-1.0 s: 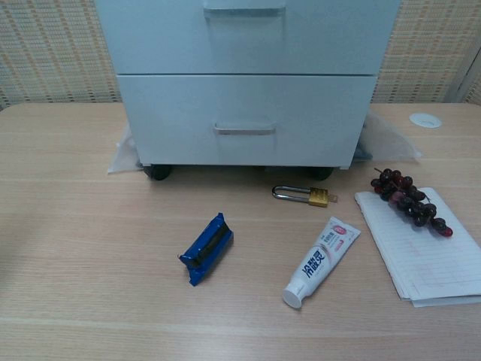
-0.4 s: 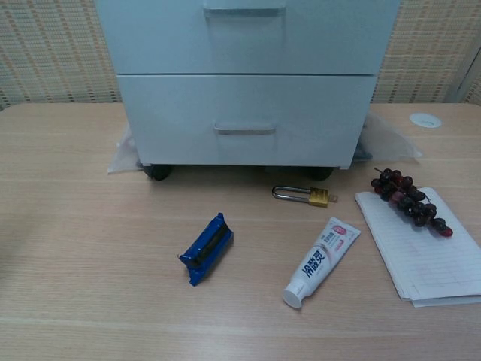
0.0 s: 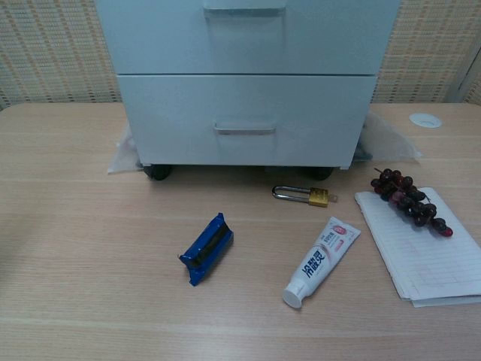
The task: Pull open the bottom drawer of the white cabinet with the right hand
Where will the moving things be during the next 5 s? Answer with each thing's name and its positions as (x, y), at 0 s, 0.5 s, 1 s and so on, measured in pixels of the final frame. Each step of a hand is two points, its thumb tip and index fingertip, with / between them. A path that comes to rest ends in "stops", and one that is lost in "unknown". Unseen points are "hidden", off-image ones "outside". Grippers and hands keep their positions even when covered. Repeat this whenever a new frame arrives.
white cabinet drawer with handle: (246, 119) (246, 119) (246, 119) (246, 119) (245, 120) (245, 125) (245, 132) (245, 140) (245, 147) stops
right robot hand: outside (456, 137)/(401, 88) (349, 145)/(307, 112) (315, 151)/(278, 122) (299, 157)/(265, 129) (299, 166)/(263, 138) (304, 178)/(263, 149) (311, 195)/(265, 163) (313, 214)/(260, 179) (319, 221)/(257, 186) outside

